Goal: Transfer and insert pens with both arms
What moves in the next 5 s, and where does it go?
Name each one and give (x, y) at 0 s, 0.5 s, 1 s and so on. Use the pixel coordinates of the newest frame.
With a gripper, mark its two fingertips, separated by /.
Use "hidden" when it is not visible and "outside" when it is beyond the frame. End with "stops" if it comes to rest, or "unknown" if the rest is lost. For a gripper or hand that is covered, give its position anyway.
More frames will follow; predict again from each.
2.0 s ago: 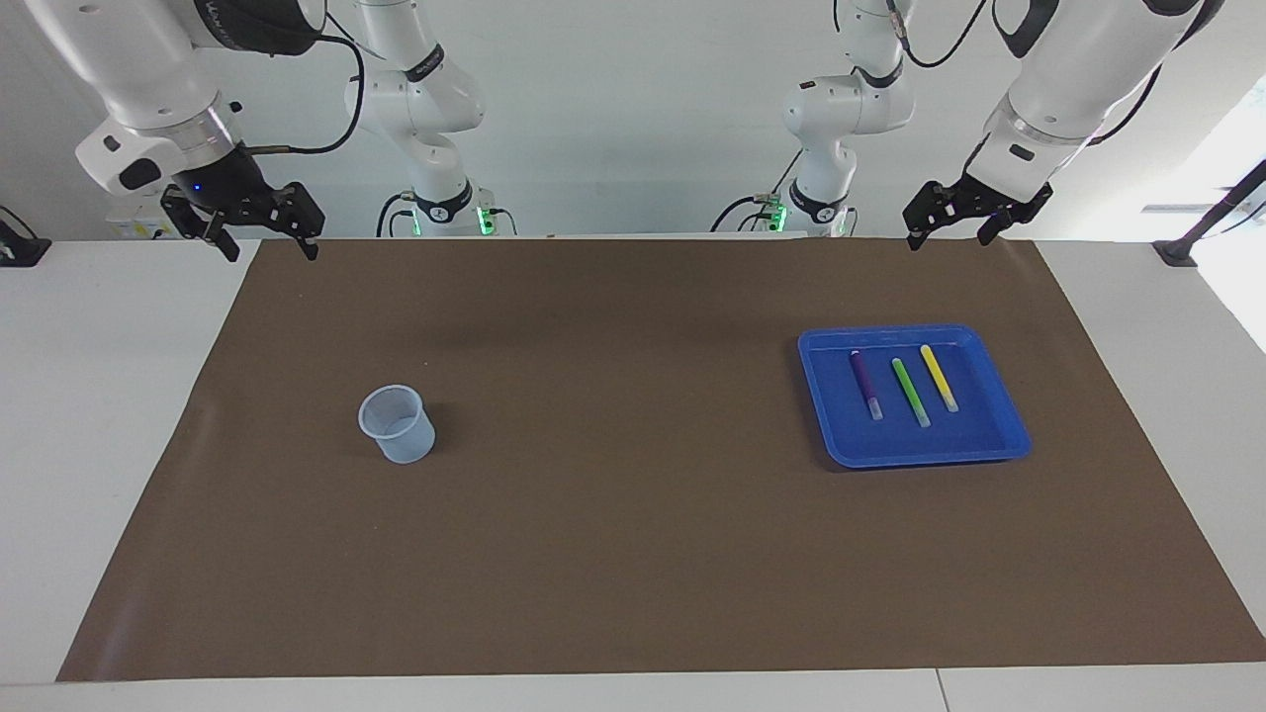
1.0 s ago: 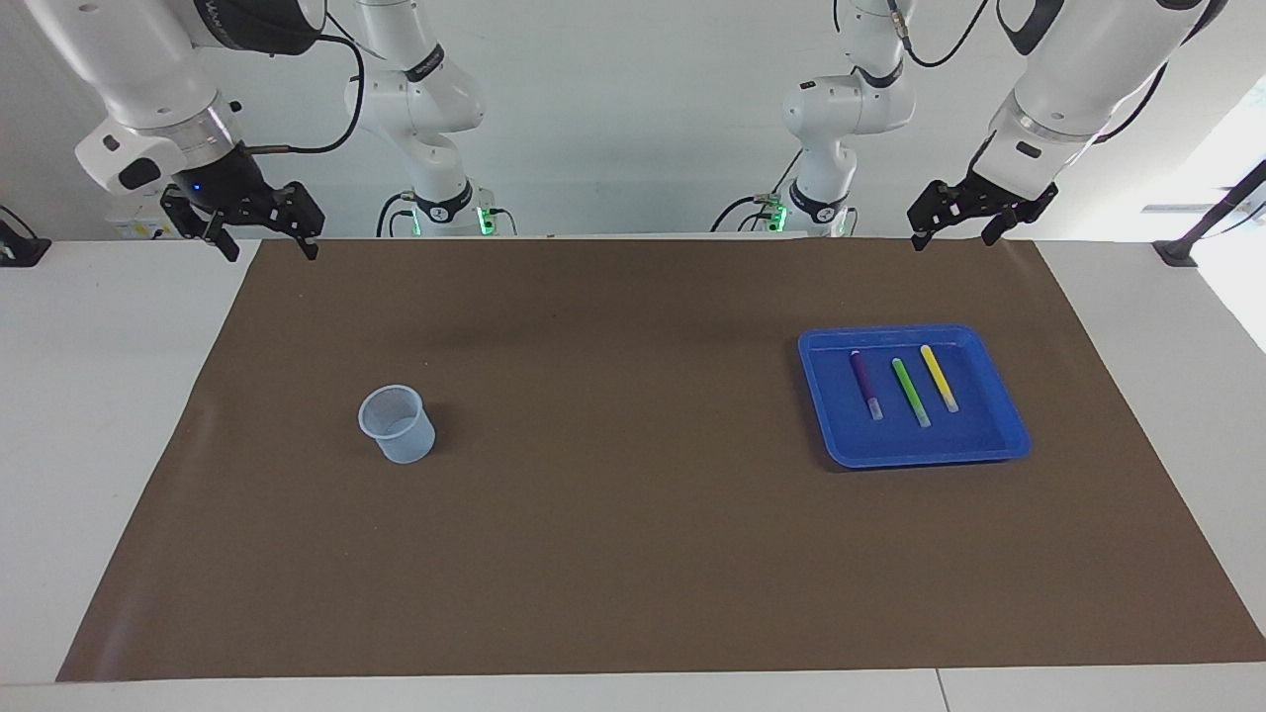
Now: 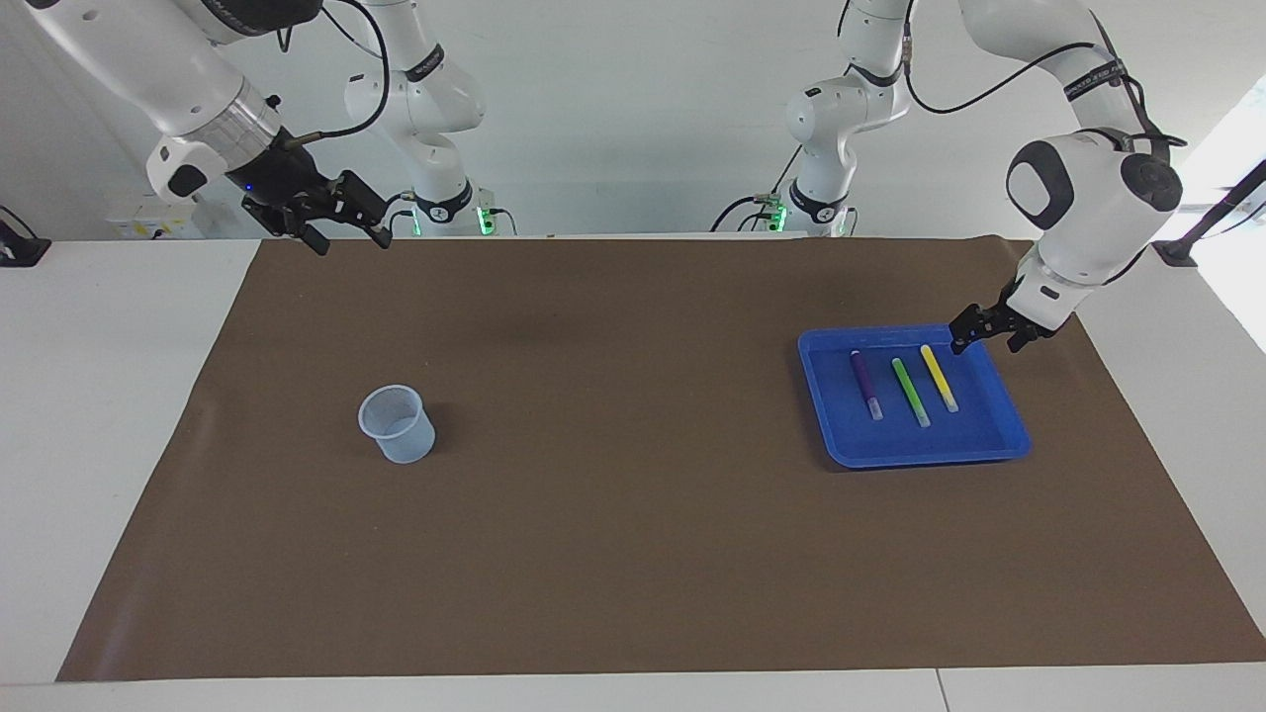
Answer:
yellow pen: (940, 378) (940, 378) (940, 378) (940, 378) (944, 378) (958, 368) (941, 338) (819, 299) (723, 305) (690, 305) (660, 287)
robot's left gripper: (956, 350)/(1009, 347) (936, 381)/(984, 379) (928, 389)/(969, 389) (929, 392)/(965, 393) (940, 395)/(949, 395) (949, 391)/(957, 391) (941, 357)/(950, 355) (830, 322)/(834, 315) (737, 323)/(737, 314) (703, 323)/(702, 313) (671, 306)/(670, 296)
robot's right gripper: (328, 250)/(386, 243) (402, 238)/(445, 233) (436, 249)/(469, 239) (462, 272)/(491, 259) (513, 269)/(543, 256) (531, 287)/(560, 270) (534, 292)/(563, 276) (536, 292)/(565, 275) (585, 279)/(620, 258) (606, 290)/(649, 267) (639, 293)/(681, 272)

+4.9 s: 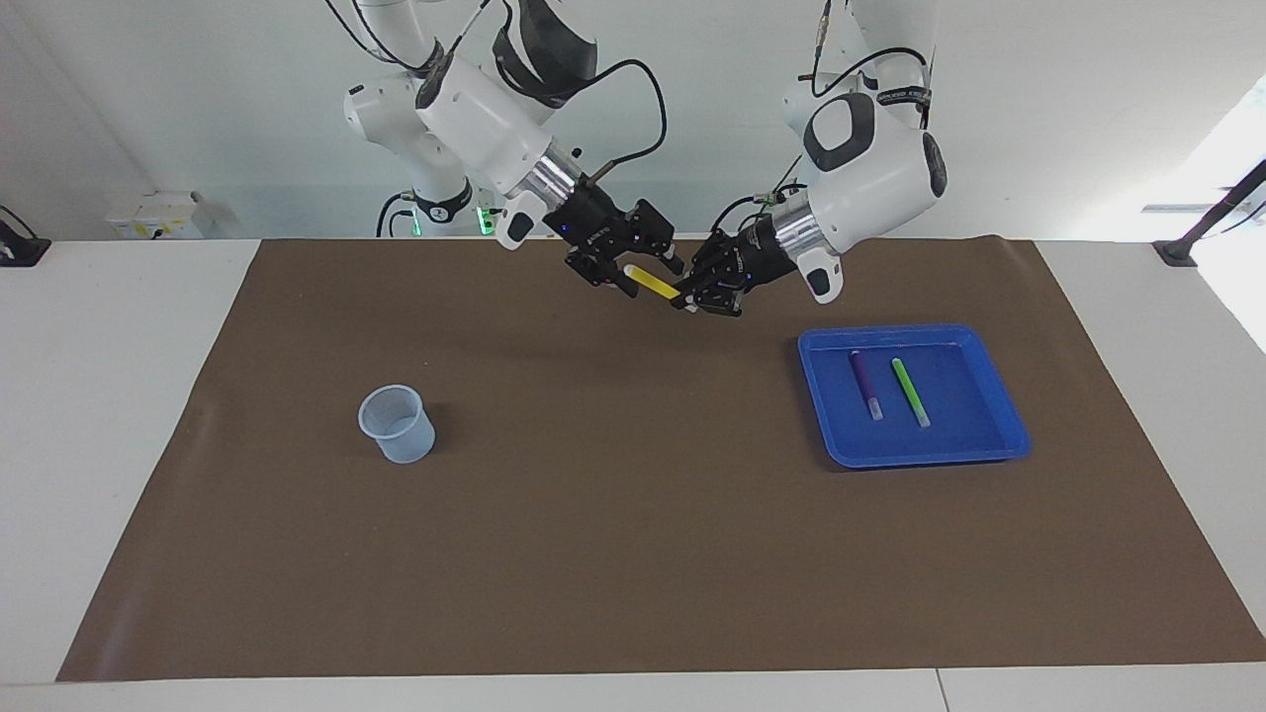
yellow pen: (661, 287) (659, 287) (659, 287) (659, 287) (659, 287) (599, 312) (483, 355) (369, 405) (378, 415) (381, 414) (388, 420)
robot's left gripper: (674, 307)/(673, 298) (670, 305)/(670, 296) (671, 306)/(670, 297) (671, 306)/(670, 297) (671, 306)/(670, 297) (696, 322)/(689, 283) (785, 335)/(789, 292) (880, 339)/(911, 315) (903, 377)/(952, 374) (897, 399)/(943, 401) (894, 399)/(933, 402)
robot's right gripper: (637, 293)/(679, 272) (641, 297)/(678, 279) (628, 295)/(666, 278) (634, 294)/(664, 280) (646, 290)/(656, 286) (622, 303)/(633, 298) (438, 365)/(451, 362) (358, 408)/(372, 406) (369, 409)/(382, 408) (378, 408)/(391, 406) (382, 405)/(401, 404)

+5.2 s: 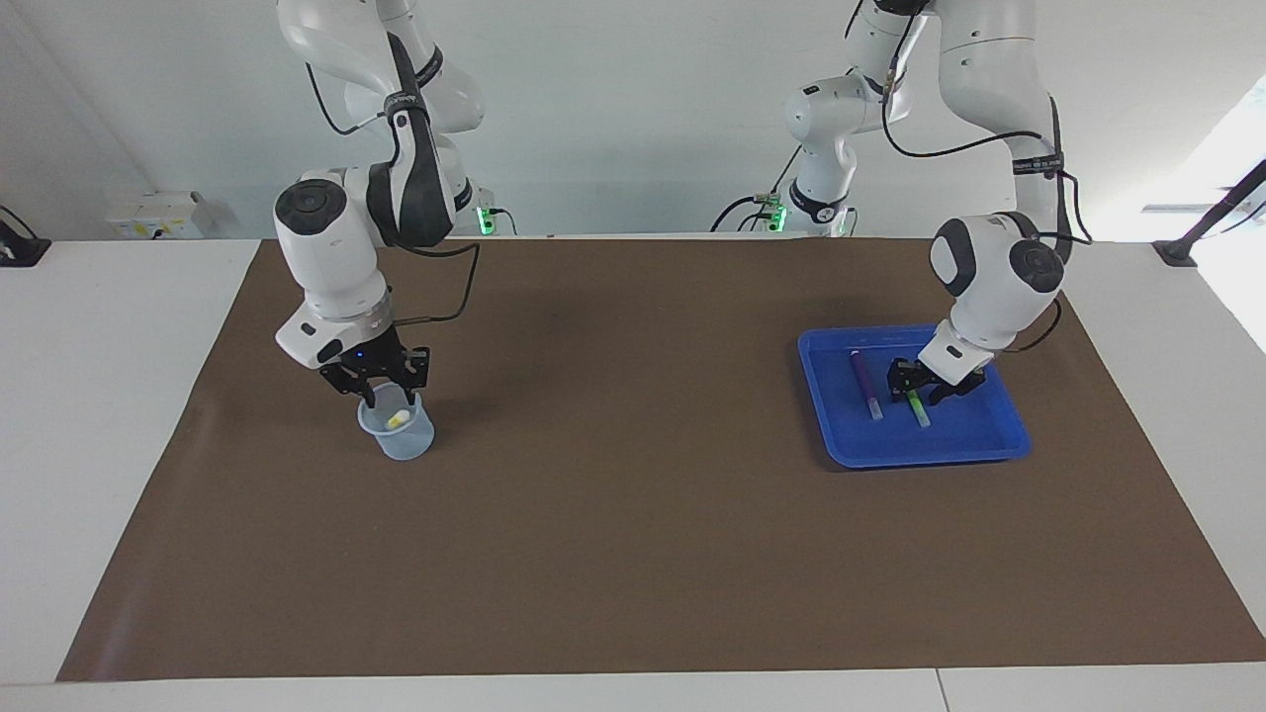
green pen: (910, 392) (914, 392) (916, 385) (918, 355) (865, 333) (774, 318) (701, 311) (656, 282) (647, 278) stops
robot's left gripper: (894, 400)/(929, 402) (908, 402)/(917, 403) (915, 394)/(924, 394) (913, 366)/(922, 365) (838, 342)/(842, 335) (748, 327)/(749, 318) (673, 319)/(672, 309) (660, 297)/(658, 288) (650, 292)/(649, 283) stops
robot's right gripper: (372, 404)/(413, 400) (388, 330)/(453, 316) (455, 273)/(507, 253) (516, 266)/(565, 254) (524, 269)/(572, 259) (554, 280)/(603, 267) (583, 279)/(627, 261) (590, 282)/(633, 262) (609, 276)/(651, 256) stops

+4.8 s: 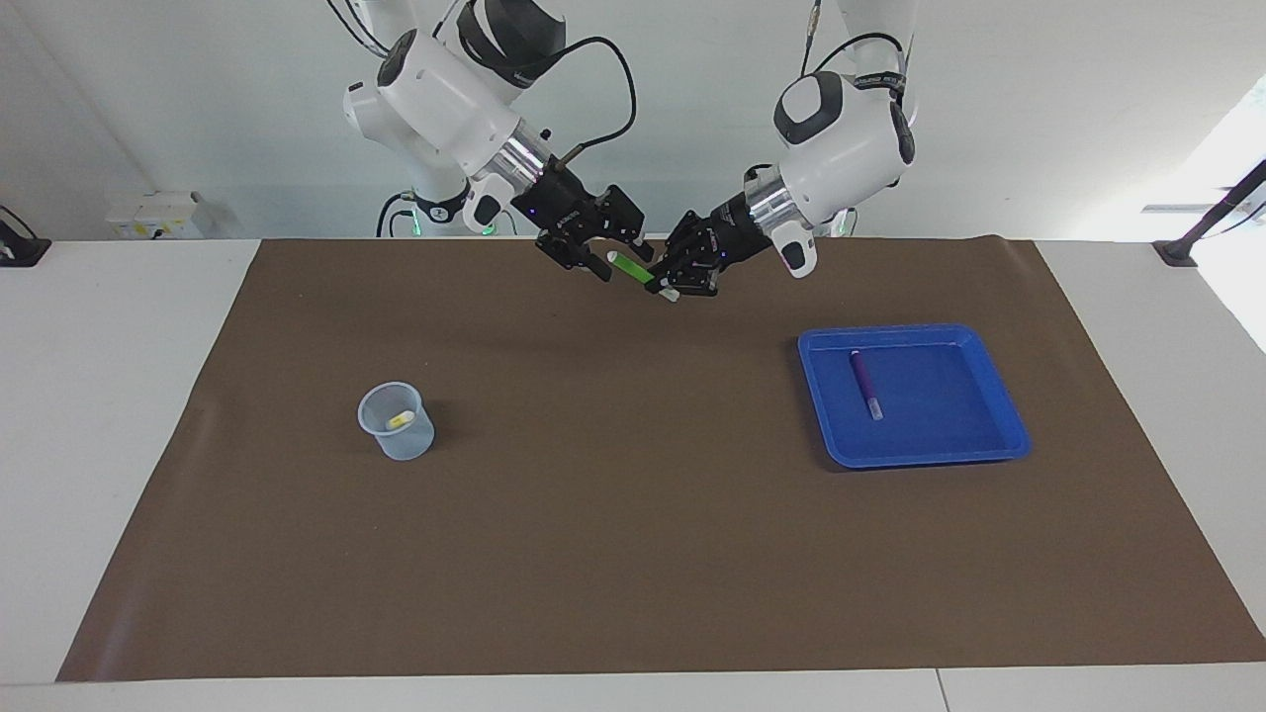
green pen: (643, 275) (643, 275) (643, 275) (645, 277) (515, 298) (404, 351) (382, 376) (385, 387) (391, 396) (401, 412) (405, 419)
robot's left gripper: (647, 291)/(645, 282) (647, 291)/(646, 282) (648, 291)/(647, 283) (651, 298)/(647, 270) (704, 322)/(697, 276) (793, 334)/(803, 296) (849, 344)/(884, 326) (863, 379)/(911, 375) (851, 401)/(892, 402) (858, 403)/(882, 403) (868, 403)/(877, 403)
robot's right gripper: (611, 277)/(649, 259) (615, 274)/(648, 258) (628, 272)/(637, 268) (623, 273)/(632, 269) (507, 289)/(519, 285) (387, 339)/(400, 336) (380, 378)/(393, 374) (372, 381)/(385, 377) (371, 383)/(393, 376) (356, 333)/(421, 307) (462, 262)/(511, 243)

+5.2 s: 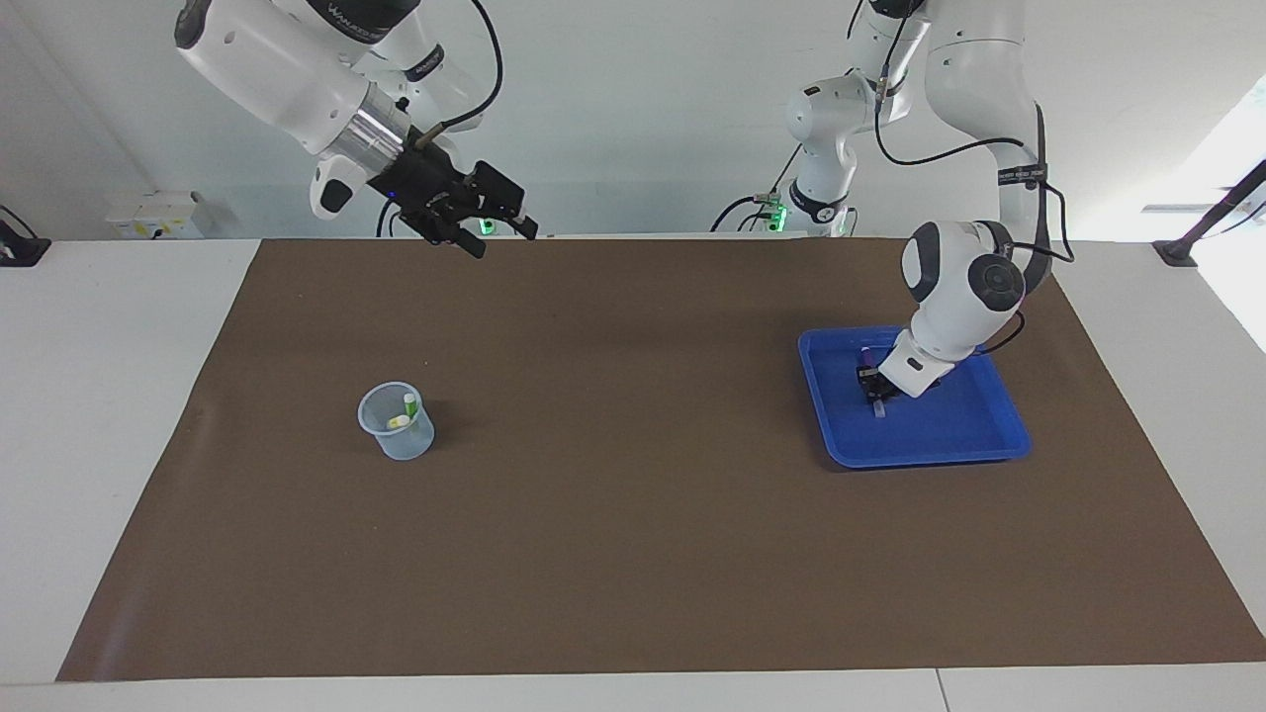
purple pen: (872, 382) (872, 349) (829, 329) (740, 316) (675, 295) (663, 286) (658, 280) (656, 279) (655, 279) (655, 279) (565, 304)
robot's left gripper: (872, 398)/(880, 398) (875, 372)/(883, 371) (812, 343)/(816, 337) (753, 331)/(753, 321) (684, 312)/(683, 302) (672, 297)/(671, 288) (673, 298)/(670, 289) (667, 296)/(665, 287) (667, 297)/(665, 287) (668, 298)/(666, 286) (685, 311)/(673, 265)
robot's right gripper: (499, 250)/(546, 233) (574, 248)/(619, 239) (569, 250)/(612, 242) (569, 252)/(613, 243) (599, 270)/(644, 255) (609, 274)/(648, 260) (616, 273)/(653, 260) (621, 274)/(651, 263) (629, 274)/(646, 268) (631, 274)/(641, 271) (572, 278)/(583, 274)

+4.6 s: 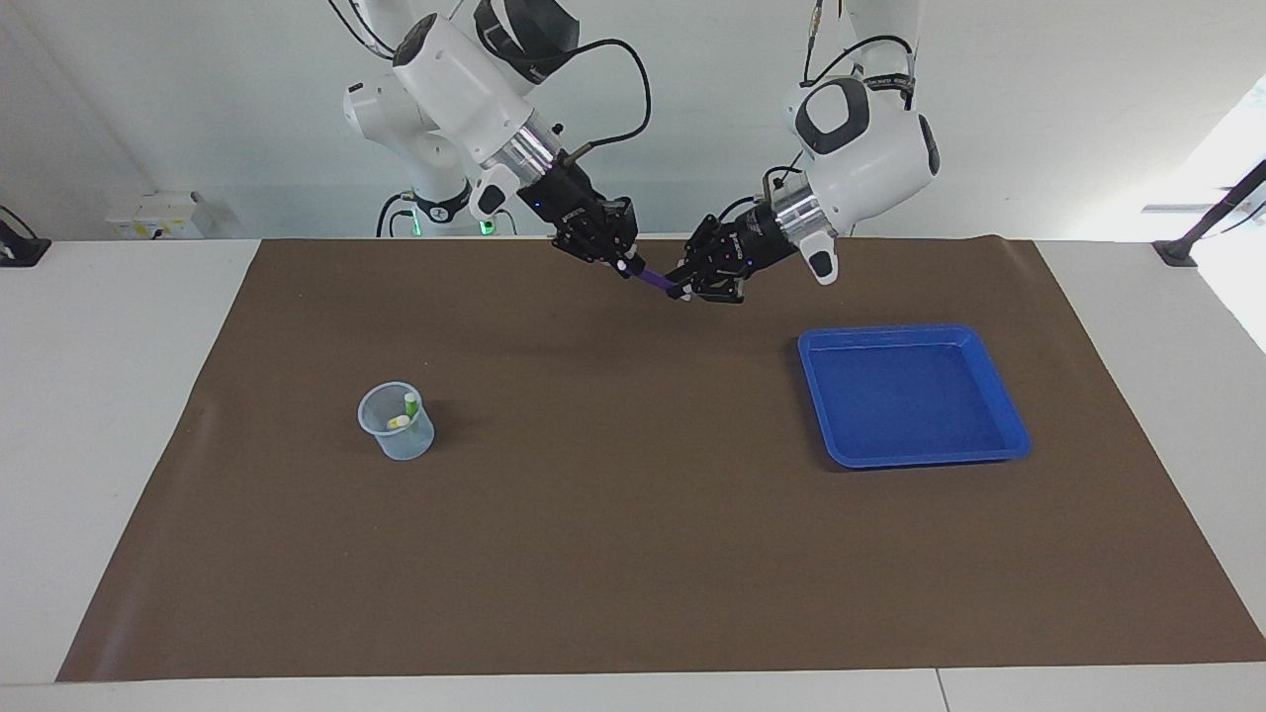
purple pen: (655, 279) (544, 310) (433, 341) (364, 371) (371, 393) (384, 407) stops
robot's left gripper: (669, 299)/(665, 283) (692, 315)/(681, 267) (738, 326)/(743, 287) (813, 324)/(845, 294) (888, 263)/(949, 254) (912, 248)/(979, 249) (913, 280)/(981, 281) (918, 276)/(984, 277) (920, 276)/(986, 277) stops
robot's right gripper: (631, 274)/(640, 271) (540, 281)/(551, 277) (385, 337)/(399, 333) (354, 386)/(367, 381) (373, 392)/(386, 388) (356, 395)/(393, 382) (287, 315)/(361, 294) (265, 227)/(341, 215) (248, 269)/(319, 262) stops

